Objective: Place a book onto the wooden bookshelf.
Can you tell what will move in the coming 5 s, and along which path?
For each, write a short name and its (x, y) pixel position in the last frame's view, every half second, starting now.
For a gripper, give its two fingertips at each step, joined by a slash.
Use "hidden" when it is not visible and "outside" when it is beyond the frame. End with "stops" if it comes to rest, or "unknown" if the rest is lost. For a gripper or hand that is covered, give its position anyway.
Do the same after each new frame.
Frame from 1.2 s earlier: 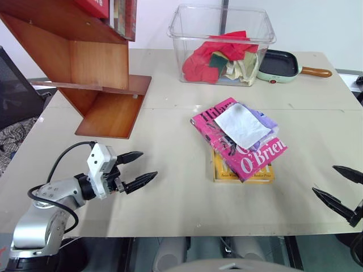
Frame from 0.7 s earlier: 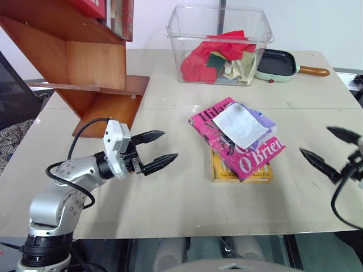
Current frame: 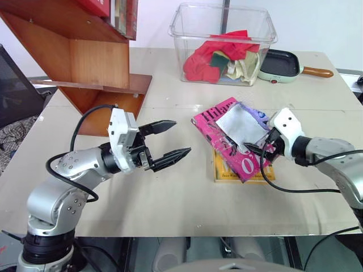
purple tissue pack with white tissue: (247, 126) (273, 127) (302, 132) (319, 134) stops
pink book: (239, 138) (239, 138) (239, 138) (239, 138) (240, 138) (246, 139) (242, 127) (217, 95) (181, 65) (135, 47) (96, 50)
left gripper: (176, 122)/(191, 148) (177, 128)/(192, 151) (179, 134)/(194, 154) (188, 137)/(195, 150) (207, 130)/(204, 139) (221, 124)/(218, 136) (217, 120)/(214, 125) (196, 95)/(193, 97) (165, 69)/(164, 64) (125, 54)/(126, 45) (86, 52)/(87, 41)
right gripper: (243, 143)/(263, 122) (266, 143)/(285, 126) (292, 147)/(312, 129) (300, 166)/(319, 143) (291, 192)/(307, 161) (294, 191)/(314, 161) (291, 184)/(313, 155) (283, 169)/(303, 141) (285, 146)/(304, 117) (291, 125)/(309, 97) (286, 119)/(303, 92)

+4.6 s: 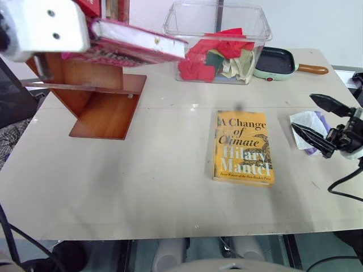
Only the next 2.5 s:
pink book: (126, 44) (88, 51) (78, 68) (73, 79) stops
left gripper: (116, 52)/(117, 42) (78, 52)/(80, 41) (90, 75)/(91, 63) (98, 94)/(94, 71) (138, 117)/(127, 82) (193, 150)/(179, 126)
right gripper: (291, 123)/(310, 95) (285, 118)/(302, 91) (288, 127)/(303, 95) (292, 126)/(306, 92) (291, 128)/(306, 98) (289, 155)/(305, 133)

